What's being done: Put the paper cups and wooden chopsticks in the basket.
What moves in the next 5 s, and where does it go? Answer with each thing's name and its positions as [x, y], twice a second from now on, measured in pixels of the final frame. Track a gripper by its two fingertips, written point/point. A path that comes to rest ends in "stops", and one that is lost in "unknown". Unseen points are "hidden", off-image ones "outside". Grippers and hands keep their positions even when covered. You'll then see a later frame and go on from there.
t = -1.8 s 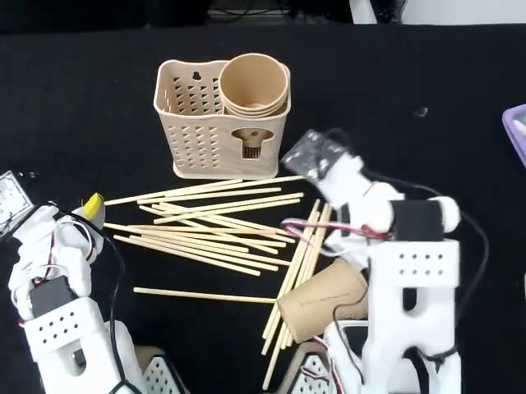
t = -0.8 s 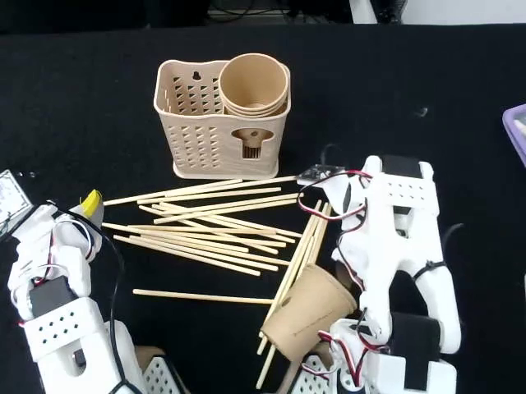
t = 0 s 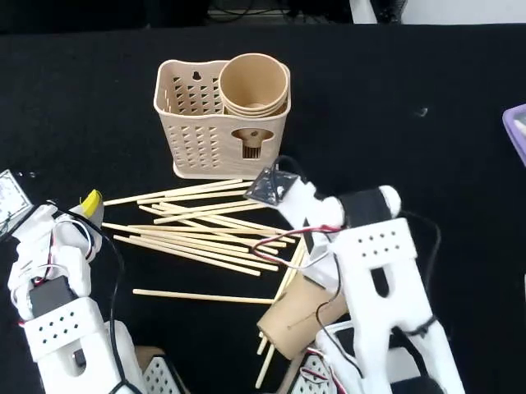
brown paper cup: [304, 313] [300, 314] hidden hidden hidden [384, 209] [384, 209] [381, 210] [376, 211] [372, 211] [371, 209]
right gripper: [316, 281]/[334, 268] [311, 289]/[322, 279] [324, 268]/[341, 256] [338, 247]/[359, 233] [355, 224]/[380, 210] [399, 214]/[423, 204] [406, 207]/[431, 198] [397, 199]/[422, 190] [397, 194]/[422, 187] [394, 190]/[419, 182] [375, 194]/[397, 185]

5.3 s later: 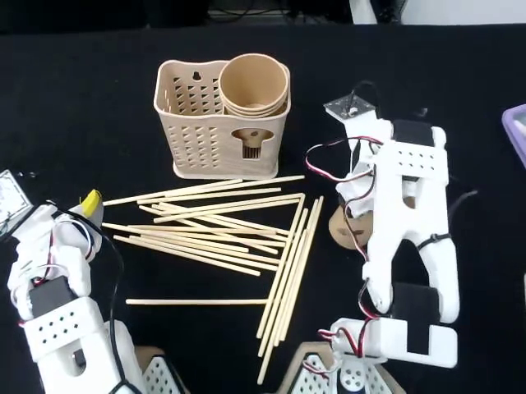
brown paper cup: [370, 211] [372, 211] [367, 191] [364, 118] [286, 60] [263, 70] [256, 81] [254, 86] stops
right gripper: [362, 205]/[380, 195] [367, 204]/[375, 199] [362, 188]/[369, 184] [346, 135]/[354, 130] [269, 77]/[276, 72] [248, 79]/[260, 71] [253, 79]/[281, 64] [242, 87]/[274, 69] [228, 98]/[253, 84] [232, 61]/[263, 52] [236, 64]/[267, 56]

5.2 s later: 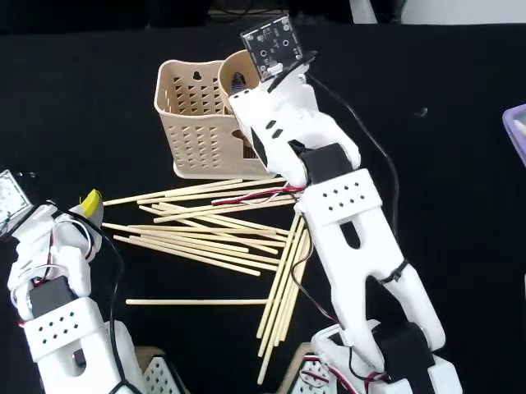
wooden chopstick: [302, 269] [302, 269] [302, 269] [302, 269] [302, 269] [304, 268] [307, 266] [309, 268] [310, 270] [313, 272] [316, 273]
wooden chopstick: [297, 272] [297, 272] [297, 272] [297, 272] [296, 272] [298, 270] [302, 267] [305, 268] [307, 271] [309, 273] [312, 275]
wooden chopstick: [281, 266] [281, 266] [281, 266] [281, 266] [280, 267] [264, 270] [236, 273] [236, 279] [242, 284] stops
wooden chopstick: [284, 282] [284, 282] [284, 282] [284, 282] [283, 282] [280, 282] [276, 282] [271, 283] [265, 284] stops
wooden chopstick: [283, 307] [283, 307] [283, 307] [283, 307] [283, 303] [282, 304] [281, 306] [282, 312] [284, 318] stops
wooden chopstick: [228, 222] [228, 222] [228, 222] [228, 222] [228, 222] [224, 222] [217, 222] stops
right gripper: [238, 73]/[266, 64] [265, 54]/[306, 45] [275, 212]/[300, 200] [285, 250]/[311, 240] [285, 257]/[311, 248] [288, 259]/[308, 252] [294, 259]/[305, 254] [295, 261]/[303, 256] [294, 263]/[303, 258] stops

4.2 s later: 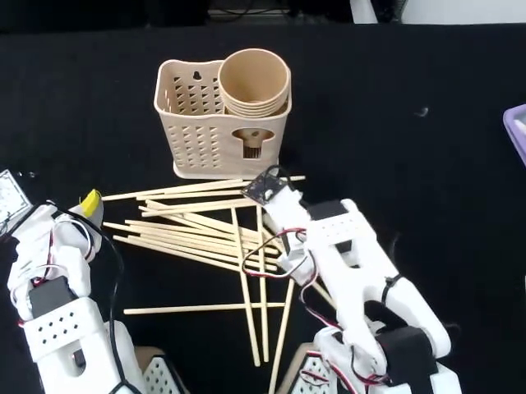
wooden chopstick: [311, 271] [314, 272] [317, 273] [323, 274] [333, 274] [344, 269] [359, 248] [364, 233] [354, 228] [363, 228] [375, 191]
wooden chopstick: [307, 273] [311, 274] [314, 275] [320, 276] [330, 276] [341, 272] [355, 250] [360, 234] [350, 230] [359, 230] [370, 194]
right gripper: [294, 264]/[302, 259] [296, 265]/[304, 259] [298, 266]/[306, 259] [302, 264]/[309, 258] [310, 261]/[316, 254] [319, 253]/[325, 246] [333, 227]/[340, 221] [341, 214]/[349, 208] [340, 219]/[347, 214] [348, 215]/[355, 210] [353, 162]/[363, 156]

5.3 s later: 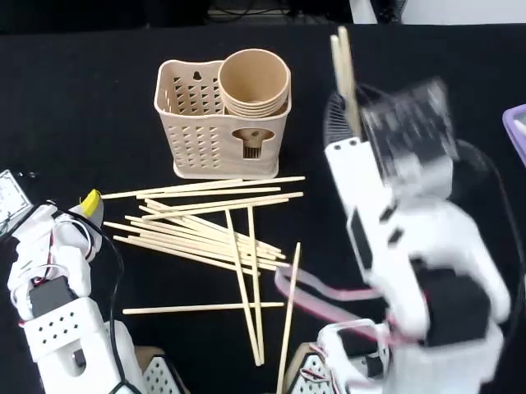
wooden chopstick: [355, 123] [224, 65] [172, 62] [182, 98] [194, 101] stops
wooden chopstick: [349, 127] [219, 68] [168, 63] hidden [206, 107] stops
wooden chopstick: [242, 287] [242, 287] [242, 287] [242, 287] [242, 287] [242, 287] [243, 286] [252, 261] [233, 210] [179, 162] [147, 96]
wooden chopstick: [256, 285] [256, 285] [256, 285] [256, 285] [256, 285] [256, 285] [256, 285] hidden [251, 226] [204, 187] [177, 129]
wooden chopstick: [288, 320] [288, 320] [288, 320] [288, 320] [288, 320] [288, 320] [289, 320] [306, 321] [344, 315] [349, 314] [349, 314]
wooden chopstick: [213, 226] [213, 226] [213, 226] [213, 226] [213, 226] [213, 226] [214, 226] [226, 230] hidden hidden [297, 253]
right gripper: [338, 92]/[352, 87] [206, 34]/[226, 25] [152, 38]/[167, 29] [167, 63]/[200, 49] [212, 208]/[237, 192] [227, 265]/[255, 245] [232, 267]/[259, 250] [240, 254]/[247, 248] [241, 224]/[247, 218] [193, 183]/[201, 177] [144, 99]/[154, 91]

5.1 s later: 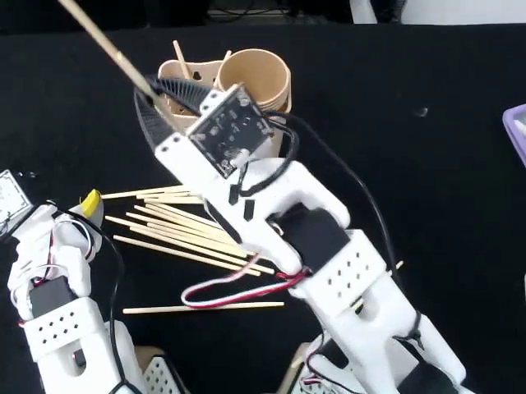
wooden chopstick: [144, 87] [156, 35] [156, 42] [163, 54] [172, 84] [177, 101] stops
wooden chopstick: [174, 121] [168, 55] [170, 66] [179, 88] [180, 98] stops
wooden chopstick: [349, 314] [349, 314] [349, 314] [349, 314] [349, 314] [349, 315] [349, 315] [349, 315] [350, 291] [352, 252] [353, 212]
right gripper: [137, 87]/[148, 79] [133, 13]/[145, 4] [138, 27]/[150, 18] [160, 63]/[175, 53] [186, 80]/[208, 69] [236, 120]/[259, 110] [298, 184]/[318, 177] [361, 247]/[377, 243] [376, 252]/[389, 249] [359, 217]/[369, 214] [342, 182]/[348, 179]

